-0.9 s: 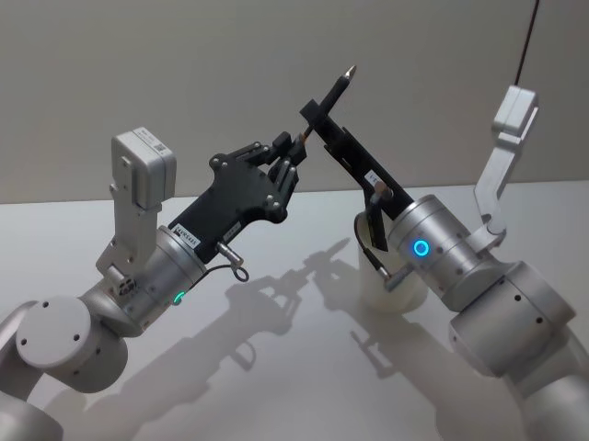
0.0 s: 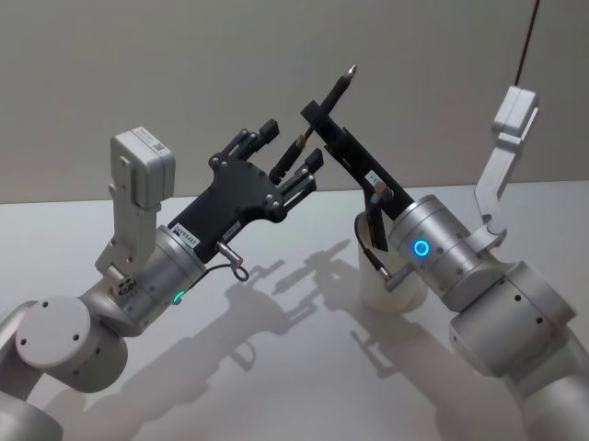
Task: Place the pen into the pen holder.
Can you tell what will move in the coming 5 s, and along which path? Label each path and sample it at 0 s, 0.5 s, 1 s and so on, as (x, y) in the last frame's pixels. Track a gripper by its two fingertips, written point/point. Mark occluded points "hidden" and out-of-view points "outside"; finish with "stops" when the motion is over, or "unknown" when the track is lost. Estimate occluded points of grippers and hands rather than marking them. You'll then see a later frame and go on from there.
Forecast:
black pen with silver tip: (316, 123) (320, 121) (354, 112) (390, 117) (425, 126) (427, 157) (425, 181) (416, 193) (409, 227) (402, 227) (392, 229)
robot's right gripper: (311, 105)/(316, 110) (318, 102)/(322, 106) (356, 88)/(362, 91) (401, 88)/(409, 90) (420, 109)/(431, 110) (423, 141)/(435, 139) (414, 171)/(426, 168) (407, 176)/(419, 173) (396, 177)/(426, 169) (379, 181)/(443, 164) (410, 163)/(491, 142)

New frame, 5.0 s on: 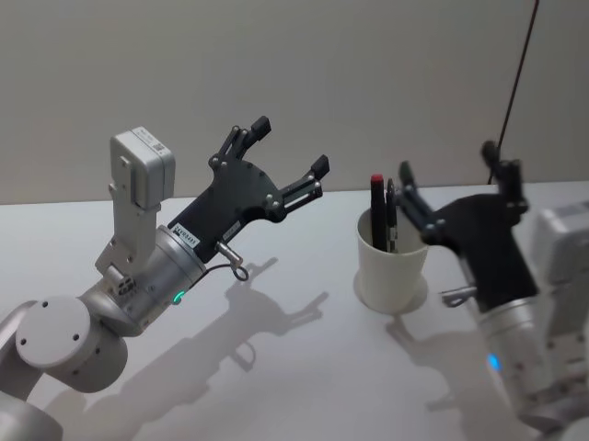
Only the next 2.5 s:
robot's left gripper: (269, 124)/(324, 162) (269, 125)/(324, 163) (266, 135)/(322, 170) (252, 150)/(311, 181) (245, 155)/(304, 185) (244, 155)/(303, 185)
robot's right gripper: (410, 163)/(491, 142) (482, 157)/(570, 140) (466, 175)/(544, 156) (454, 201)/(518, 181) (453, 204)/(516, 184) (453, 204)/(515, 184)

